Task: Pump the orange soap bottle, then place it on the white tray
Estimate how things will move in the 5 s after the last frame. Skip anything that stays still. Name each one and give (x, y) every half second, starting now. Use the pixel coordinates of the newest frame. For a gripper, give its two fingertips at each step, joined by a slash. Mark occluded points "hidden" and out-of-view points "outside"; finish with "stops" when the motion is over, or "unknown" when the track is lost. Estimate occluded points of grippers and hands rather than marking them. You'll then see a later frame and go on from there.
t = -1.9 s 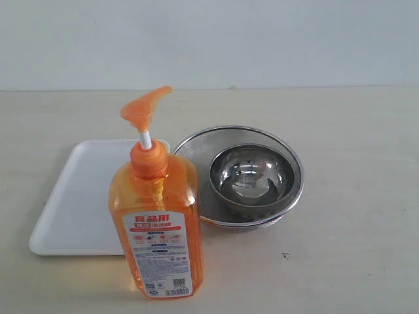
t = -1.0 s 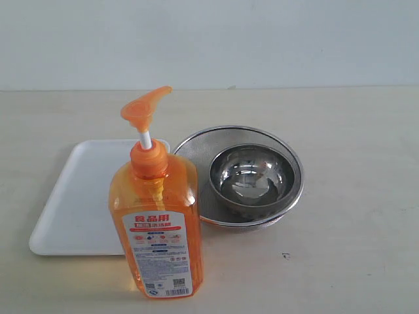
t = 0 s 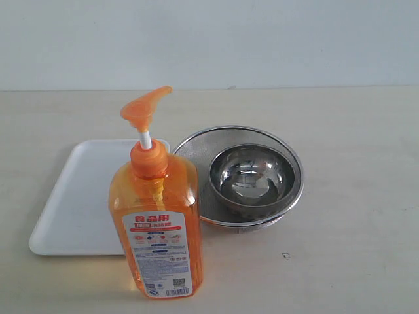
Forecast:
robot's right gripper: outside outside outside outside outside outside outside outside (400, 103)/(400, 103) (330, 148)/(330, 148) (286, 171)/(286, 171)

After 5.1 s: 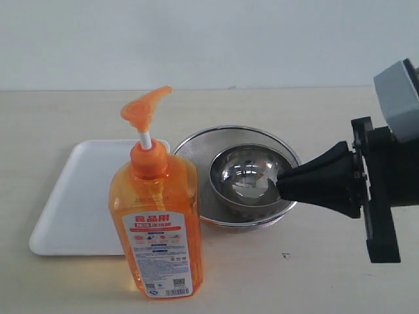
robot's right gripper: (279, 182)/(279, 182) (277, 192)/(277, 192) (270, 198)/(270, 198) (249, 219)/(249, 219) (240, 227)/(255, 191) (234, 222)/(258, 179) (240, 248)/(254, 191) (220, 233)/(224, 163) (199, 248)/(205, 172) (164, 248)/(170, 178) (142, 254)/(150, 181)

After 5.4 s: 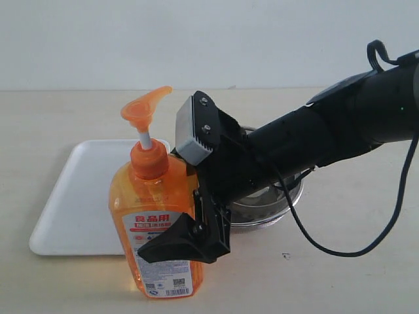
orange soap pump bottle: (156, 211) (156, 211) (154, 211) (153, 209) (154, 200) (153, 200) (153, 201) (153, 207) (154, 216) (175, 214) (199, 217)
robot's right gripper: (140, 253)/(149, 181) (143, 248)/(155, 179) (143, 244)/(158, 177) (144, 239)/(163, 176) (146, 227)/(160, 186) (145, 226)/(160, 186) (145, 226)/(161, 187) (146, 240)/(157, 198) (149, 251)/(158, 207) (173, 247)/(176, 196) (195, 249)/(195, 192)

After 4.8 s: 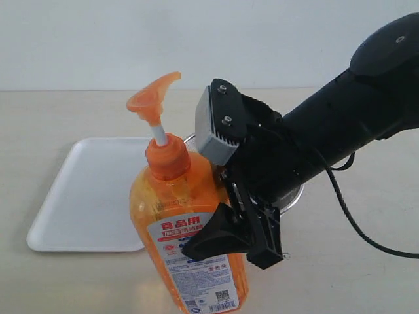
orange soap pump bottle: (187, 213) (216, 220) (246, 221) (261, 221) (273, 221) (287, 216) (302, 207) (330, 191) (374, 165) (393, 143) (392, 133)
robot's right gripper: (184, 248)/(185, 195) (216, 269)/(216, 205) (239, 254)/(250, 194) (248, 257)/(265, 202) (259, 246)/(279, 197) (272, 241)/(295, 195) (286, 227)/(313, 185) (305, 212)/(338, 176) (352, 171)/(400, 144) (366, 154)/outside (364, 126)/outside

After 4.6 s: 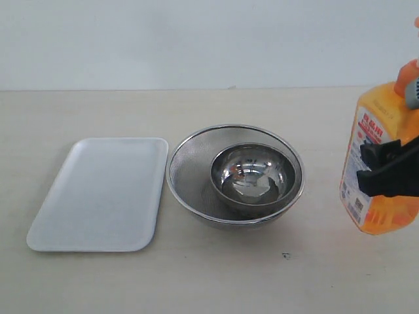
orange soap pump bottle: (394, 141) (391, 131) (381, 136) (366, 124) (341, 118) (340, 123) (333, 127) (333, 127) (333, 127) (332, 126) (330, 120)
robot's right gripper: (365, 147)/outside (365, 124)/outside (353, 137)/(406, 126) (340, 120)/(390, 105) (312, 116)/(356, 99) (313, 122)/(354, 101) (306, 128)/(343, 103) (306, 128)/(343, 102) (306, 128)/(343, 103) (306, 128)/(343, 103) (303, 119)/(341, 94)

